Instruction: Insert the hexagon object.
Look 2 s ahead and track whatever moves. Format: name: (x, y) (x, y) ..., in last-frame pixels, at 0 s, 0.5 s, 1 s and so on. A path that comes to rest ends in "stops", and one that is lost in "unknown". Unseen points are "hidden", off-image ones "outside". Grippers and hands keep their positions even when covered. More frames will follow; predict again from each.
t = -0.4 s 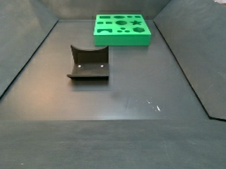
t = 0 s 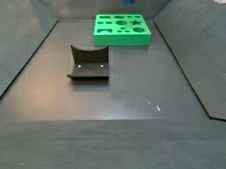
blue hexagonal peg: (129, 1) (141, 3) (143, 10) (141, 14) (140, 18)

